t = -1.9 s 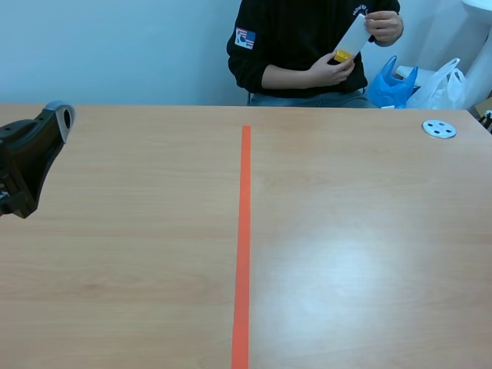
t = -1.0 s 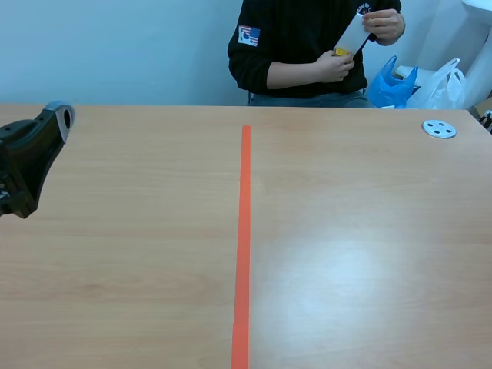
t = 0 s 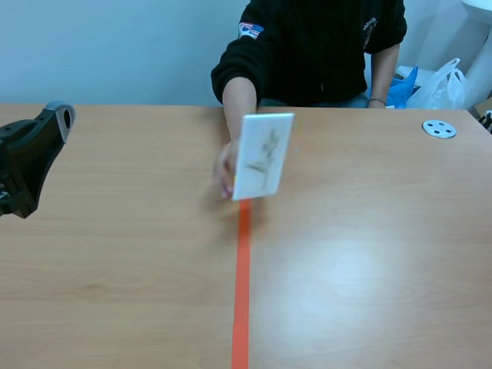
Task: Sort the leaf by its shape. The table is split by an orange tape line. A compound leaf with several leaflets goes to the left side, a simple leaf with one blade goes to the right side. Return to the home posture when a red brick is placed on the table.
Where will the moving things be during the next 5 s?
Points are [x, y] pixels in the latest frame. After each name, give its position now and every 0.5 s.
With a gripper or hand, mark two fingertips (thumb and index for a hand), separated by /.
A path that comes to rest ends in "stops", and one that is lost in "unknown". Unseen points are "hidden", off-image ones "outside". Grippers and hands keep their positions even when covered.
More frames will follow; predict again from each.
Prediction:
white card with branched grass sprig: [262, 156] [245, 200] [234, 227] [234, 227] [234, 227] [234, 227] [234, 227] [234, 227] [234, 228] [233, 229] [253, 208]
hand on the left: [248, 171]/[234, 184] [263, 215]/[212, 224] [274, 213]/[201, 221] [279, 146]/[245, 153] [283, 106]/[271, 112] [284, 106]/[273, 112] [286, 106]/[275, 112] [285, 106]/[275, 112] [283, 106]/[274, 112] stops
hand on the right: [371, 112]/[379, 117] outside outside outside [367, 109]/[377, 115] [369, 107]/[378, 113] [371, 106]/[379, 111] [373, 102]/[380, 106] [373, 96]/[380, 100] [374, 90]/[380, 94] [371, 90]/[378, 93]
robot's right gripper: outside outside outside [449, 171]/outside [372, 177]/[416, 137] [302, 200]/[334, 162] [247, 236]/[278, 195] [216, 250]/[247, 208] [225, 244]/[239, 222] [232, 233]/[235, 228] [242, 224]/[245, 220]

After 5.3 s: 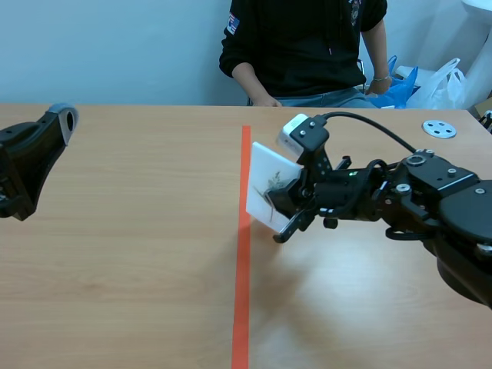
white card with branched grass sprig: [274, 187] [377, 204] hidden hidden hidden hidden hidden hidden hidden hidden hidden
white card with fern leaf: hidden hidden hidden [380, 81] [382, 88] [385, 95] [396, 92] [362, 91] [344, 91] [299, 150] [244, 224]
hand on the left: [281, 105]/[273, 112] [281, 105]/[274, 112] [281, 105]/[274, 112] [281, 105]/[274, 112] [281, 105]/[274, 112] [281, 105]/[274, 112] [289, 106]/[279, 111] [327, 99]/[322, 107] [334, 99]/[331, 107] [301, 151]/[285, 161] [260, 215]/[228, 228]
hand on the right: [367, 92]/[375, 95] [367, 91]/[375, 95] [372, 88]/[380, 94] [378, 84]/[384, 93] [383, 87]/[390, 95] [386, 91]/[395, 96] [398, 83]/[402, 89] [369, 82]/[372, 89] [351, 81]/[352, 92] outside outside
robot's right gripper: [274, 189]/[278, 186] [382, 204]/[387, 202] outside outside outside outside outside outside outside stops

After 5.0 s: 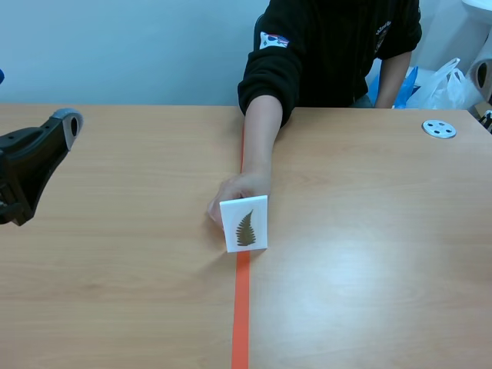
white card with fern leaf: [244, 224] [244, 224] [244, 224] [244, 224] [244, 224] [244, 224] [244, 224] [243, 225] [243, 222] [351, 186] [455, 159]
narrow white card with grass spike: hidden hidden hidden hidden [374, 78] [361, 80] [349, 81] [353, 81] [354, 81] [356, 87] [358, 92]
hand on the left: [260, 215]/[228, 228] [266, 169]/[243, 180] [271, 124]/[258, 131] [277, 105]/[267, 112] [329, 85]/[327, 95] [354, 77]/[357, 86] [349, 81]/[350, 88] [353, 80]/[354, 88] [354, 81]/[356, 89] [356, 84]/[358, 92] [354, 88]/[357, 96]
hand on the right: outside outside [403, 110]/[414, 115] outside [378, 60]/[384, 67] [387, 83]/[394, 88] [392, 107]/[402, 110] [383, 108]/[394, 111] [377, 105]/[387, 109] [385, 106]/[394, 109] [411, 92]/[413, 99]
robot's right gripper: outside outside [426, 146]/[480, 111] [334, 185]/[366, 152] [273, 216]/[300, 183] [233, 236]/[258, 200] [237, 224]/[249, 208] [242, 218]/[245, 214] [246, 213]/[248, 210] [350, 131]/[354, 130] [468, 149]/[473, 149]

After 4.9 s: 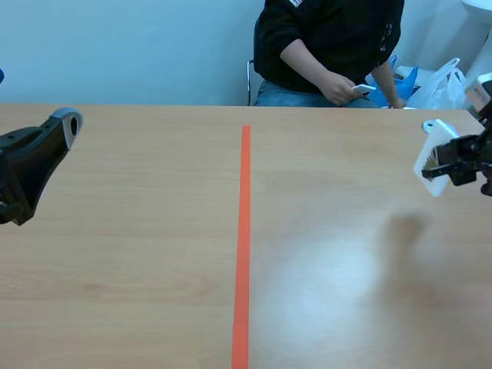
white card with fern leaf: [438, 158] [463, 177] [457, 197] [457, 202] stops
narrow white card with grass spike: [357, 91] [355, 87] [349, 81] [347, 79] [345, 79] [344, 78] [308, 84] [266, 129] [242, 205] [239, 215] [239, 215]
hand on the left: [357, 86]/[360, 94] [342, 87]/[349, 95] [331, 85]/[343, 92] [328, 86]/[342, 91] [326, 87]/[340, 91] [325, 88]/[340, 91] [296, 94]/[300, 107] [268, 144]/[251, 157] [262, 224]/[220, 231] [275, 143]/[240, 149] [277, 108]/[257, 113]
hand on the right: [391, 107]/[400, 109] [412, 95]/[419, 99] outside outside outside outside outside outside outside outside outside
robot's left gripper: [1, 79]/[72, 118] [1, 79]/[72, 118] [1, 79]/[72, 118] [1, 79]/[72, 118] [2, 79]/[73, 118] [2, 79]/[73, 118] [2, 79]/[73, 118] [2, 79]/[73, 118] [2, 79]/[73, 118] [2, 79]/[73, 118] [34, 114]/[91, 155]
robot's right gripper: [448, 147]/[452, 146] [480, 170]/[485, 170] [469, 187]/[482, 187] [459, 190]/outside outside outside outside outside stops

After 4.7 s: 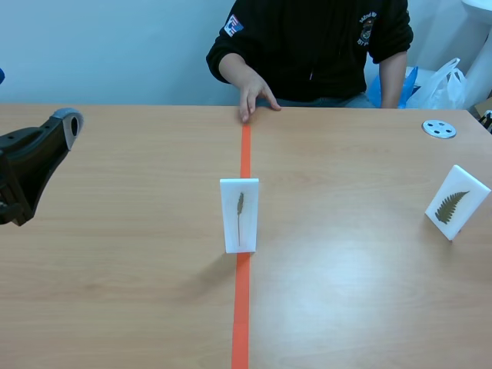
narrow white card with grass spike: [239, 215] [239, 215] [239, 215] [239, 215] [239, 215] [239, 215] [242, 218] [244, 221] [161, 177] [48, 175] hidden
hand on the left: [279, 109]/[252, 112] [275, 108]/[260, 113] stops
robot's left gripper: [2, 79]/[73, 118] [56, 157]/[101, 194] [129, 204]/[156, 242] [190, 213]/[212, 249] [232, 222]/[256, 258] [243, 211]/[269, 243] [252, 218]/[259, 227] [256, 222]/[256, 223] [179, 170]/[180, 170] [54, 171]/[54, 172] outside

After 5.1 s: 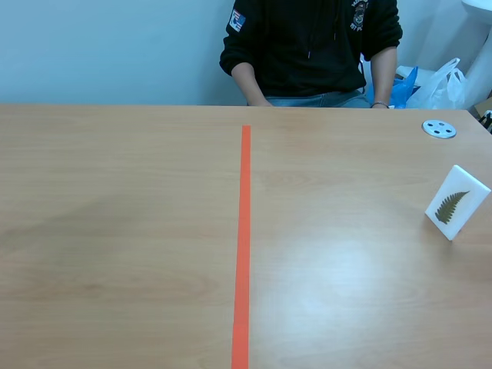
white card with three-lobed leaf: hidden hidden hidden hidden hidden hidden [329, 65] [276, 140] [242, 210] [242, 223] [242, 223]
hand on the left: [274, 107]/[263, 114] [275, 105]/[267, 111] outside outside outside [286, 98]/[279, 105] [312, 79]/[315, 86] [279, 139]/[265, 156] [258, 211]/[220, 215] [264, 195]/[229, 191] [266, 139]/[247, 142]
robot's left gripper: outside outside outside outside outside/[24, 105] outside/[63, 84] [1, 55]/[77, 92] [5, 55]/[80, 92] [5, 53]/[80, 90] [7, 57]/[81, 94] [27, 86]/[92, 128]

